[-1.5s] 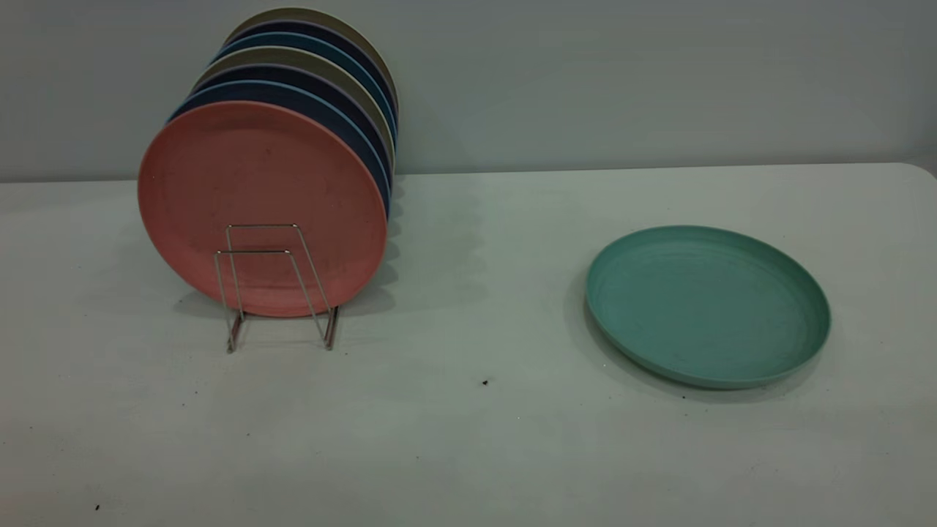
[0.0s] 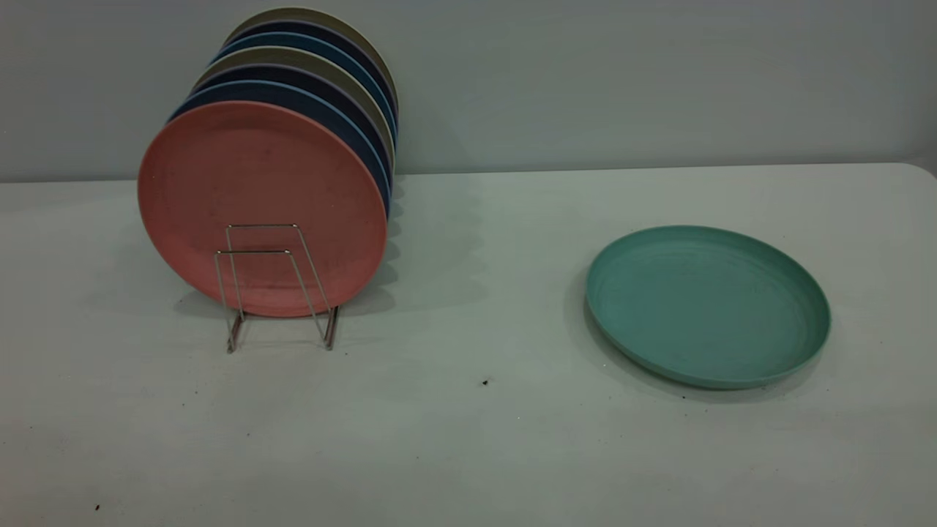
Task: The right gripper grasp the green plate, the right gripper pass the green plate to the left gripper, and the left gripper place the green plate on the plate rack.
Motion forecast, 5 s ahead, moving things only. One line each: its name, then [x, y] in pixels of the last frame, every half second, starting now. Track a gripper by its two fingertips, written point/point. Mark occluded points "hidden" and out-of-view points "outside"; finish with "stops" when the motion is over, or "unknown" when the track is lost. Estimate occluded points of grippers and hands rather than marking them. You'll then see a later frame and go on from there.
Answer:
green plate: [707, 306] [707, 306] [707, 306] [707, 306] [707, 306] [707, 306] [707, 306] [695, 305] [643, 301] [591, 296] [537, 290]
robot's left gripper: outside outside outside outside outside outside outside outside outside [68, 139]/[99, 112] [176, 217]/[207, 189]
robot's right gripper: outside outside outside [899, 187]/outside [881, 229]/[917, 253] [858, 293]/[890, 315] [809, 308]/[839, 331] [773, 321]/[802, 335] [792, 323]/[793, 323] [762, 263]/[763, 264] [642, 264]/[642, 264]

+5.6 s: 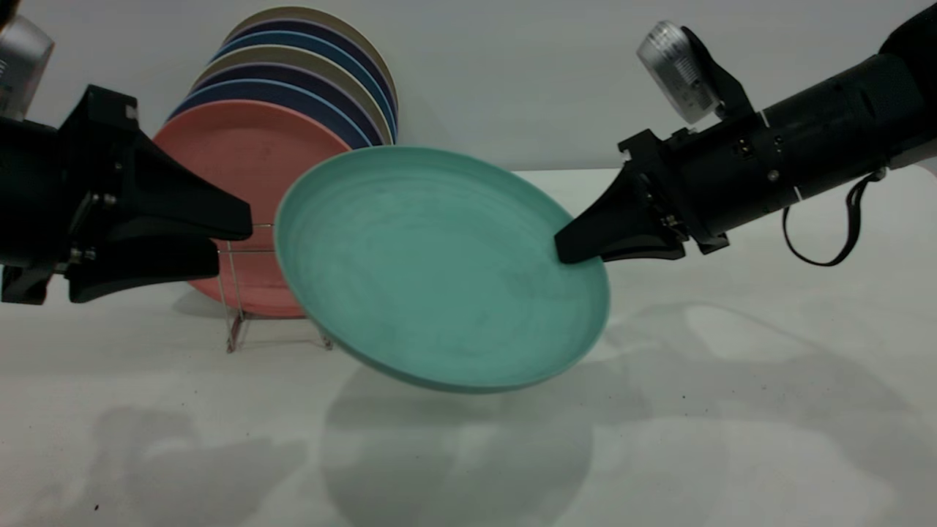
green plate: [442, 269] [427, 279] [420, 283] [384, 272] [329, 277] [291, 285] [218, 219] [144, 150] [146, 107] [176, 83] [191, 114]
robot's left gripper: [218, 259]/[246, 224] [228, 256]/[255, 220] [230, 255]/[256, 218] [228, 256]/[255, 220] [233, 250]/[250, 227] [220, 252]/[230, 244] [231, 153]/[236, 156] [118, 39]/[117, 50] outside outside/[184, 9] [205, 46]/[204, 59]
robot's right gripper: [563, 249]/[564, 250] [541, 256]/[542, 257] [546, 259]/[547, 259] [530, 243]/[531, 243] [462, 238]/[463, 239] [489, 220]/[512, 235] [662, 218]/[694, 238] [713, 262]/[751, 273] stops

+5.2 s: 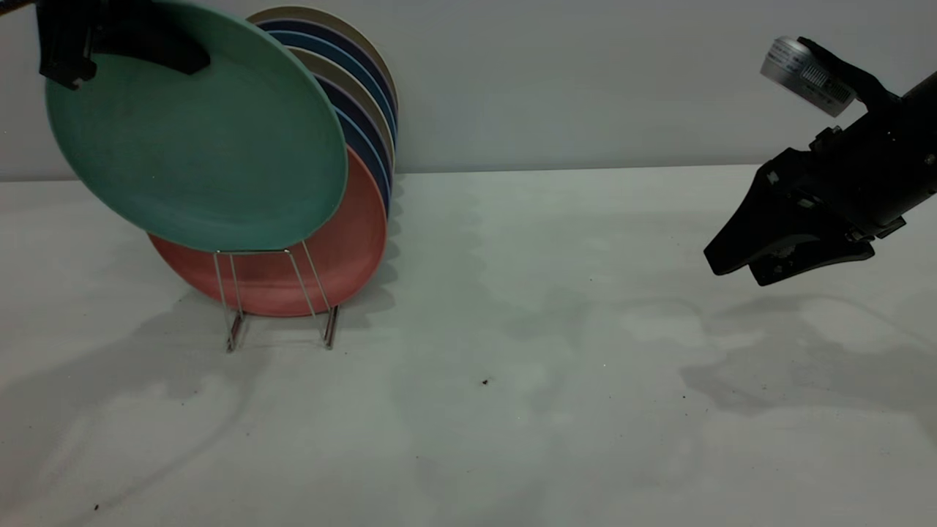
green plate: [196, 124] [210, 172] [221, 202] [232, 227] [239, 229] [246, 231] stops
robot's left gripper: [204, 46]/[203, 58] [220, 100]/[218, 112] [229, 139]/[228, 151] [231, 130]/[228, 156] [225, 99]/[221, 132] [118, 101]/[105, 130] outside outside outside outside outside
robot's right gripper: [714, 263]/[752, 274] [714, 263]/[753, 274] [714, 263]/[753, 274] [714, 263]/[753, 274] [715, 263]/[754, 274] [714, 263]/[753, 274] [804, 218]/[861, 208] outside outside outside outside

